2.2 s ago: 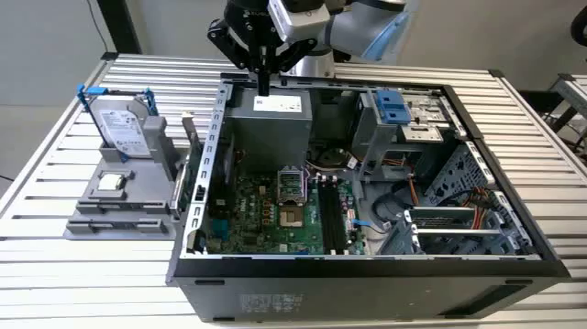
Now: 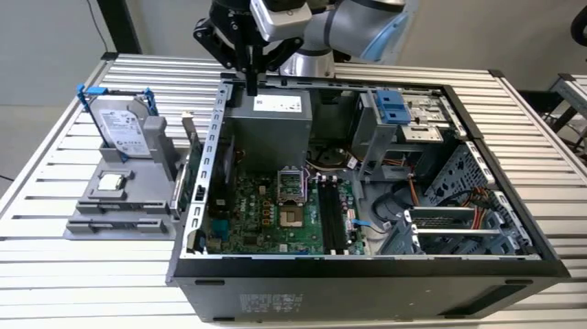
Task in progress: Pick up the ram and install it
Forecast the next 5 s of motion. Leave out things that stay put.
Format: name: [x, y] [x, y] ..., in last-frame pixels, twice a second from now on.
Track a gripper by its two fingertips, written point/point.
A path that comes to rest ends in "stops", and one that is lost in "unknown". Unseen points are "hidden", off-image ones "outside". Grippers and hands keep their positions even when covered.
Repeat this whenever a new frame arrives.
gripper: [254, 91]/[254, 91] [246, 91]/[246, 91] [237, 91]/[237, 91] [228, 90]/[228, 90] [222, 90]/[222, 90] [215, 90]/[215, 90] [209, 90]/[209, 90] [200, 89]/[200, 89] [189, 89]/[189, 89] [179, 89]/[179, 89] [168, 88]/[168, 88]

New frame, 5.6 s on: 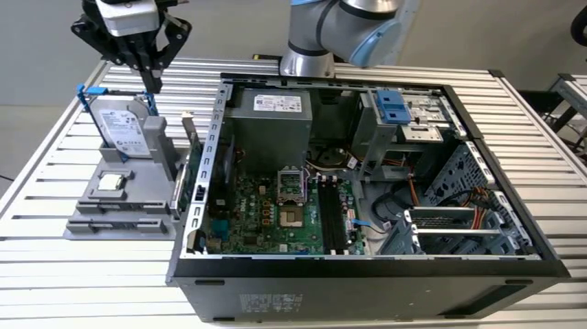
gripper: [156, 88]/[156, 88] [146, 87]/[146, 87] [136, 87]/[136, 87] [126, 87]/[126, 87] [116, 86]/[116, 86] [105, 86]/[105, 86] [95, 86]/[95, 86] [85, 85]/[85, 85] [76, 85]/[76, 85] [69, 85]/[69, 85] [69, 85]/[69, 85]

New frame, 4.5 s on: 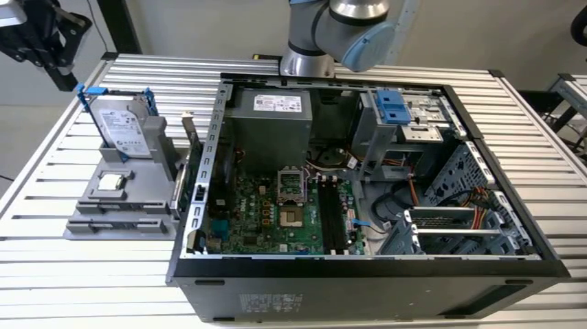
gripper: [69, 85]/[69, 85] [69, 85]/[69, 85] [70, 89]/[70, 89] [70, 97]/[70, 97] [69, 106]/[69, 106] [69, 113]/[69, 113] [69, 117]/[69, 117] [69, 118]/[69, 118] [68, 120]/[68, 120] [66, 123]/[66, 123] [66, 124]/[66, 124]

